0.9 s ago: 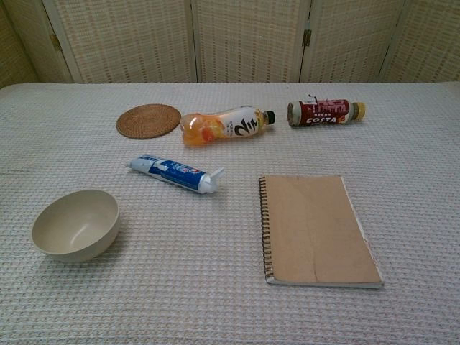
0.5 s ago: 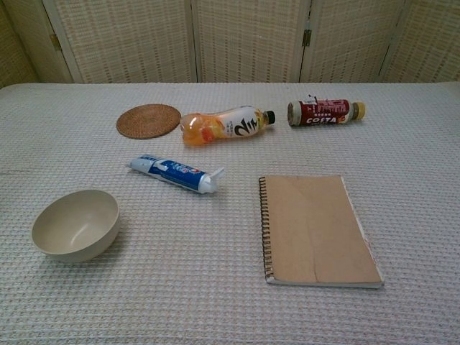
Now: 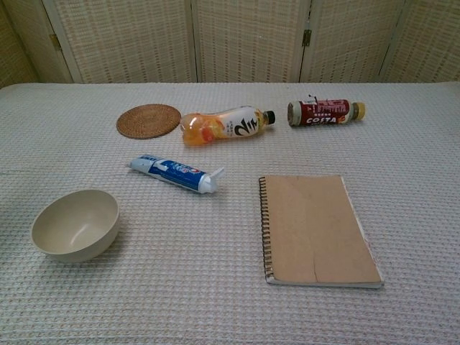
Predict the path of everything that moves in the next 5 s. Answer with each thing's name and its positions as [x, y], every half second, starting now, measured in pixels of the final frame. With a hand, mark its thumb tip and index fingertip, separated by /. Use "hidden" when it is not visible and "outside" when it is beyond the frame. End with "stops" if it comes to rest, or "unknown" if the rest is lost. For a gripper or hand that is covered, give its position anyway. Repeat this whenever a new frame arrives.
blue and white toothpaste tube: [176, 174] [176, 174] [176, 174] [176, 174] [175, 175] [177, 163] [191, 146] [221, 128] [229, 135] [225, 134] [221, 130]
left robot hand: outside [90, 135]/[129, 95] [140, 156]/[173, 129] [153, 172]/[178, 152] [159, 178]/[175, 163] [162, 168]/[172, 152] [174, 153]/[184, 134] [200, 137]/[210, 115] [208, 146]/[217, 123] [204, 145]/[213, 121] [200, 141]/[209, 118]
right robot hand: outside outside outside outside outside outside [459, 111]/[423, 56] [359, 142]/[308, 85] [333, 143]/[283, 87] [345, 154]/[296, 101] [351, 147]/[303, 87]

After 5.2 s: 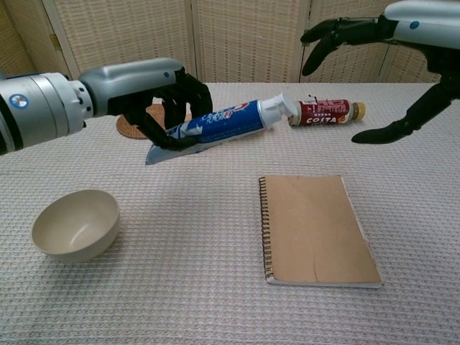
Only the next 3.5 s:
blue and white toothpaste tube: [218, 127] [234, 120] [242, 113] [243, 110] [238, 110] [214, 136] [178, 161] [171, 175]
left robot hand: [198, 139]/[206, 116] [211, 136]/[219, 111] [221, 131]/[227, 104] [227, 128]/[231, 100] [224, 125]/[228, 97] [198, 147]/[205, 125] [164, 160]/[180, 144] [87, 125]/[103, 108]
right robot hand: [353, 139]/[304, 74] [301, 122]/[264, 23] [260, 98]/[237, 11] [237, 76]/[221, 2] [255, 59]/[242, 0] [327, 40]/[343, 0] [397, 59]/[397, 0] outside

